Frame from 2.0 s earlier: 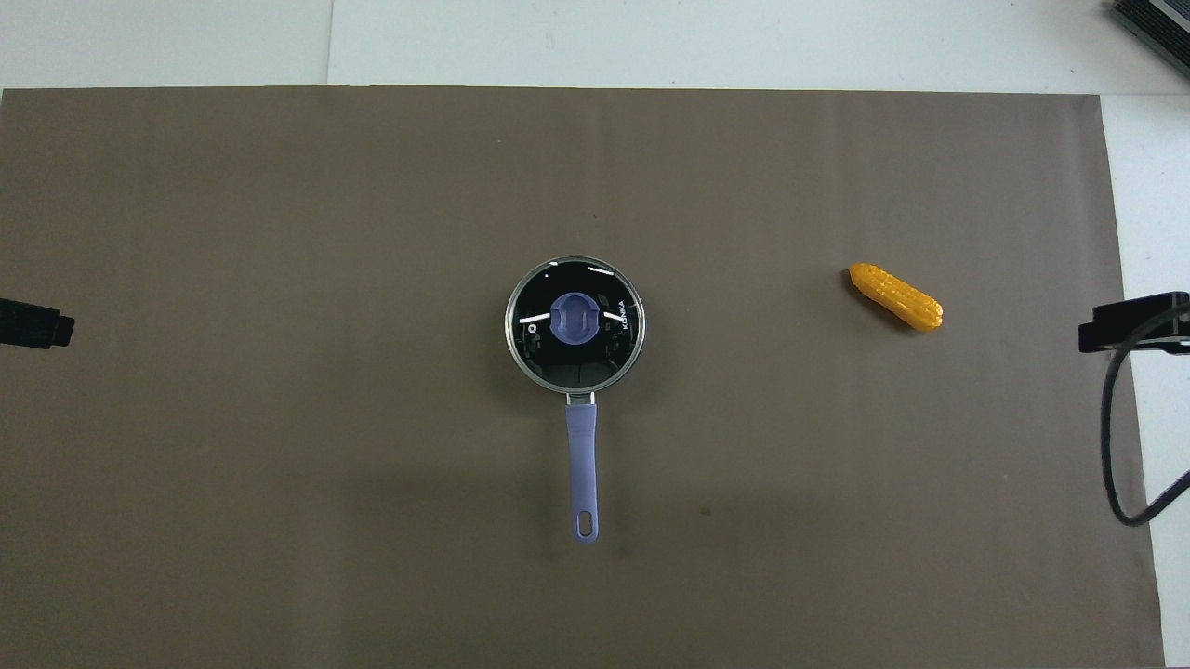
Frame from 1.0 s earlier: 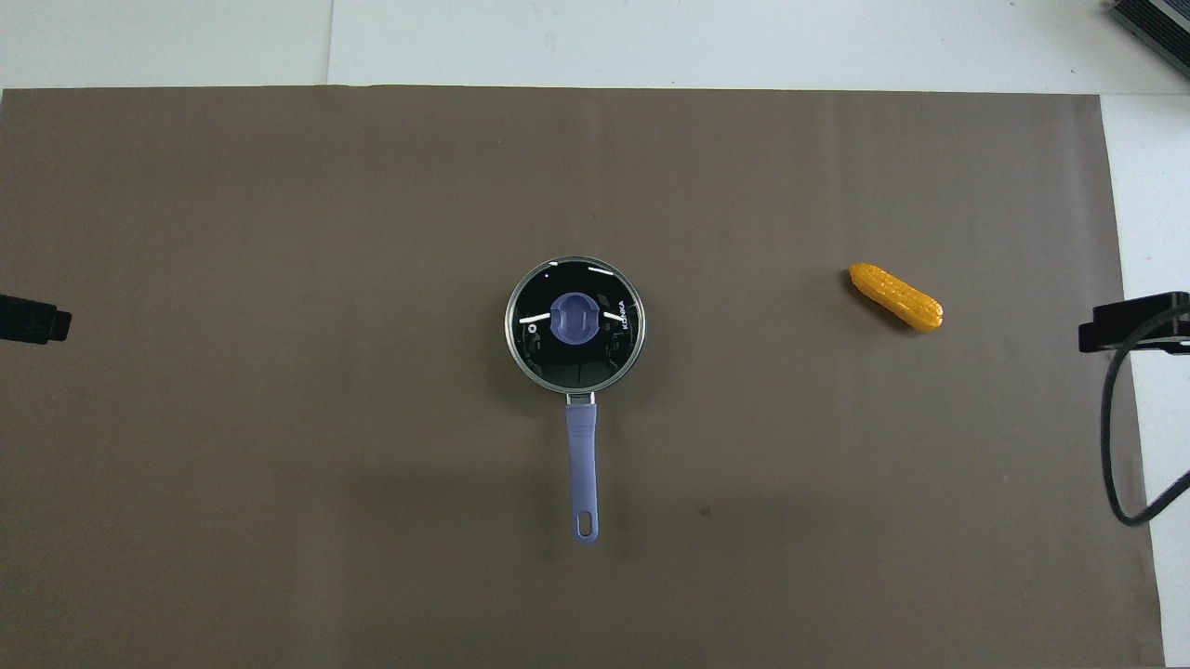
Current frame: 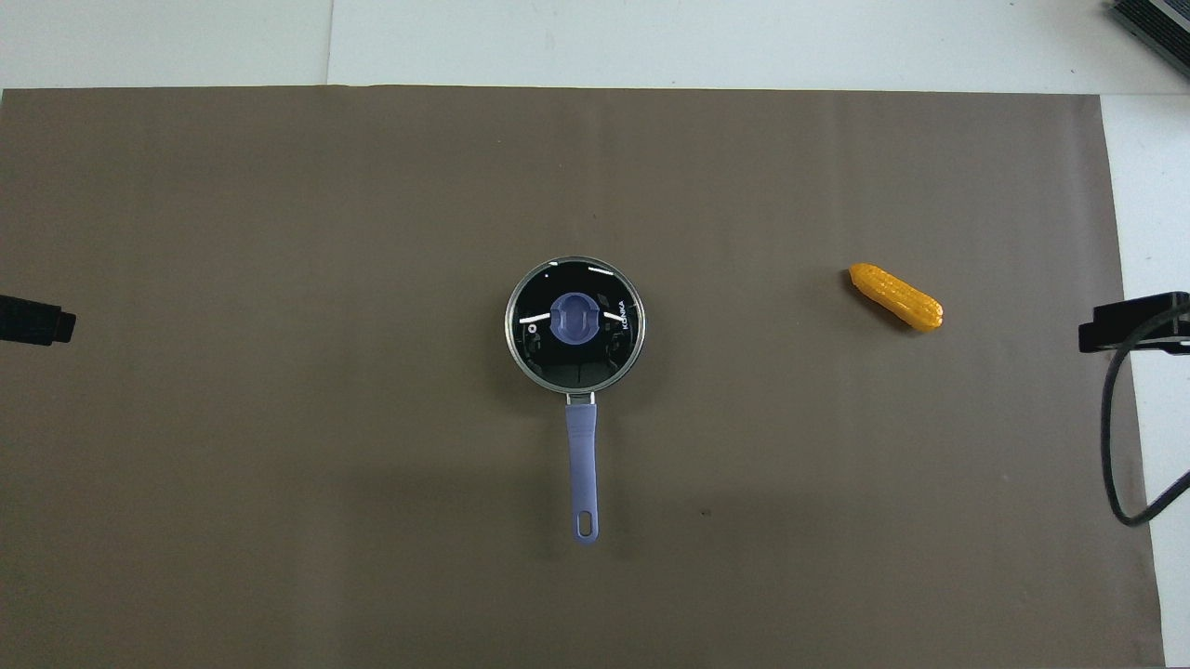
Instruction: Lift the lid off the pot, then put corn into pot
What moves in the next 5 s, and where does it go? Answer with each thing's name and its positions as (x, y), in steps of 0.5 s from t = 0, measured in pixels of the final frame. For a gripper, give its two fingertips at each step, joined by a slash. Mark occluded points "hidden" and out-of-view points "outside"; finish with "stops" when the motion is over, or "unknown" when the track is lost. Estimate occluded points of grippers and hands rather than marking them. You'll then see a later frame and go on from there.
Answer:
left gripper: (74, 329)/(74, 320) (74, 329)/(74, 320) (77, 330)/(77, 320) (94, 334)/(95, 324) (136, 341)/(139, 329) (265, 337)/(270, 319) (382, 321)/(387, 303) (563, 315)/(571, 297) (563, 332)/(593, 305) stops
right gripper: (1080, 333)/(1080, 346) (1080, 333)/(1080, 346) (1080, 333)/(1080, 346) (1080, 333)/(1080, 346) (1080, 333)/(1080, 346) (1080, 333)/(1080, 346) (1081, 333)/(1081, 346) (1080, 331)/(1080, 344) (1048, 321)/(1048, 334) (952, 297)/(958, 314) (902, 294)/(906, 317)

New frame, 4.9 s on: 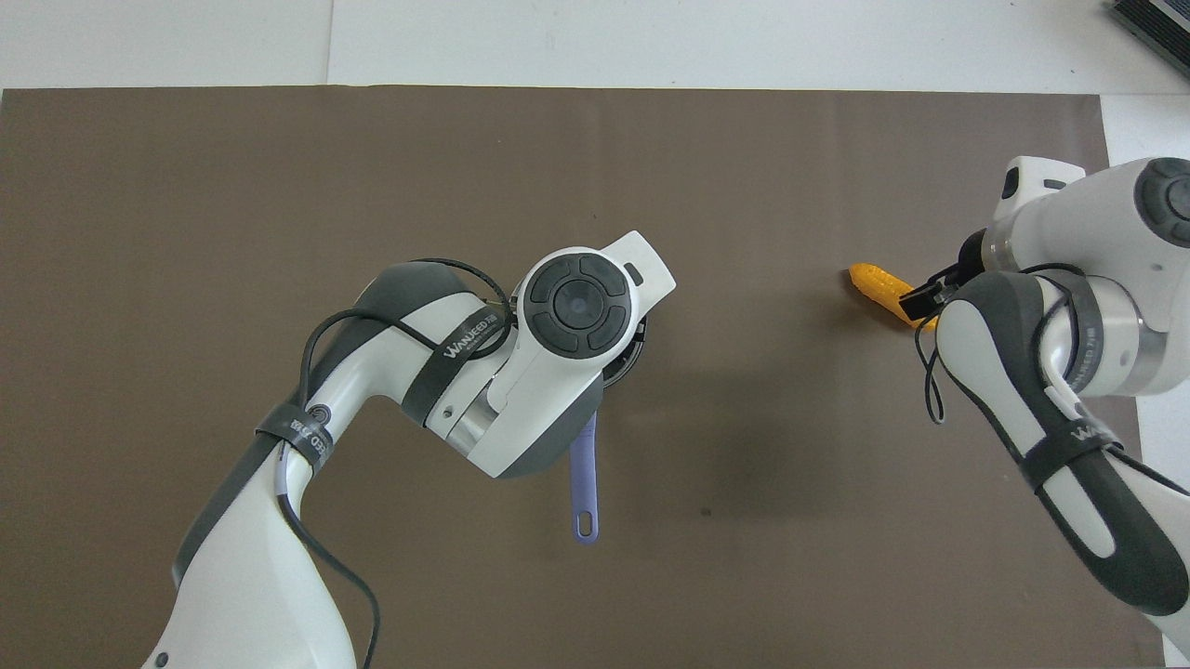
glass lid with blue knob: (575, 325) (576, 323) (574, 320) (566, 312) (509, 290) (382, 267) (271, 274) (221, 293) (223, 313) (228, 320) (231, 323)
yellow corn cob: (896, 297) (896, 297) (896, 297) (904, 284) (913, 268) (821, 287) (631, 325) (587, 335) (573, 340) (574, 327) (583, 325)
left gripper: (565, 329)/(586, 310) (565, 327)/(586, 309) (564, 323)/(584, 305) (557, 315)/(576, 296) (499, 292)/(515, 273) (365, 268)/(378, 248) (246, 276)/(257, 256) (198, 295)/(207, 274) (200, 315)/(210, 294) (205, 325)/(214, 303) (207, 298)/(214, 278)
right gripper: (902, 295)/(909, 316) (904, 286)/(886, 321) (905, 286)/(888, 314) (914, 274)/(896, 296) (925, 261)/(900, 280) (834, 286)/(805, 294) (647, 326)/(615, 325) (603, 337)/(570, 331) (590, 342)/(556, 336) (591, 330)/(557, 323) (594, 302)/(563, 297)

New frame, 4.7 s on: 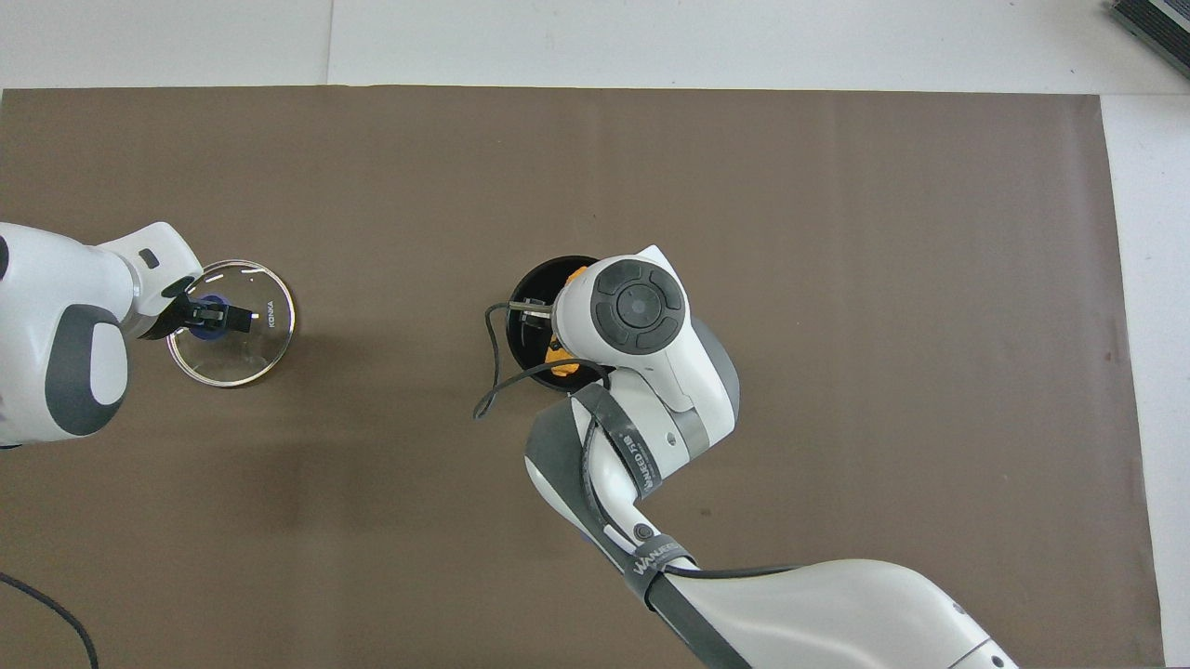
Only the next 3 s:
yellow corn cob: (575, 322) (589, 328) stops
left gripper: (206, 329)/(216, 307) (208, 275)/(213, 257) (190, 246)/(194, 228) (137, 273)/(143, 255) (95, 315)/(100, 298) (86, 326)/(90, 309) (72, 325)/(76, 309)
right gripper: (591, 325)/(558, 318) (596, 284)/(567, 282) (671, 245)/(654, 253) (845, 239)/(842, 257) (975, 281)/(974, 296) (1045, 320)/(1047, 337) (1081, 340)/(1085, 357)

